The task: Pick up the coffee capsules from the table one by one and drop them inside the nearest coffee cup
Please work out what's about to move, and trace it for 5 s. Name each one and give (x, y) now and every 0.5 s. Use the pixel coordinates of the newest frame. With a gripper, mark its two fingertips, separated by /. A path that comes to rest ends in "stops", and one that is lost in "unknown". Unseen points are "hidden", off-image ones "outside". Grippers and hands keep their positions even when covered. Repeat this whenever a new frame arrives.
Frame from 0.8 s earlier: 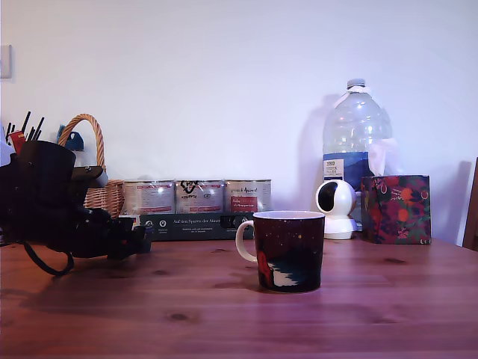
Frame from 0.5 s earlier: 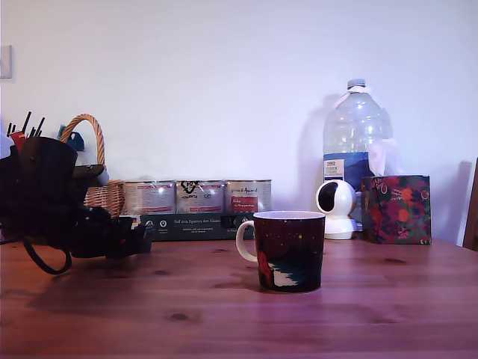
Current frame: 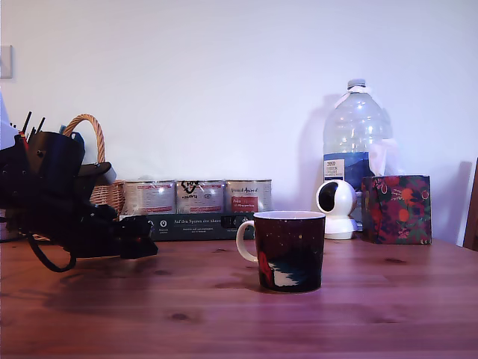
dark coffee capsule: (143, 239) (143, 239) (143, 239) (144, 240) (146, 240) (150, 221) (149, 205) (154, 180) (188, 159) (223, 140) (236, 130)
gripper: (129, 252)/(155, 251) (131, 244)/(158, 243) (138, 236)/(164, 236) (140, 242)/(161, 241) (145, 243)/(157, 242) (151, 239)/(162, 237) (153, 205)/(164, 204) (155, 187)/(167, 184) (190, 168)/(202, 163) (224, 150)/(237, 143) (233, 143)/(247, 137)

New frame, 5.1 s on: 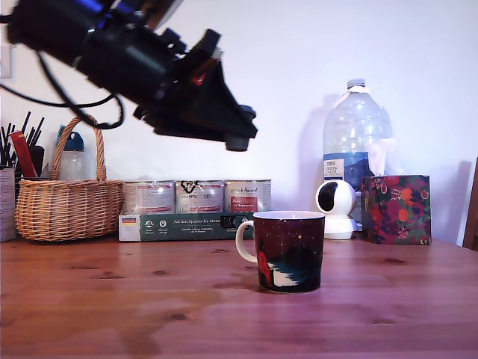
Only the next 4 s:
dark coffee capsule: (239, 128) (264, 143) (290, 159) (285, 185) (282, 200) hidden hidden hidden hidden
gripper: (242, 136)/(255, 131) (277, 142)/(291, 138) (290, 168)/(304, 165) (281, 209)/(295, 207) (280, 213)/(293, 211) (274, 216)/(296, 212) (272, 199)/(295, 194) (276, 108)/(278, 107) (169, 100)/(169, 99)

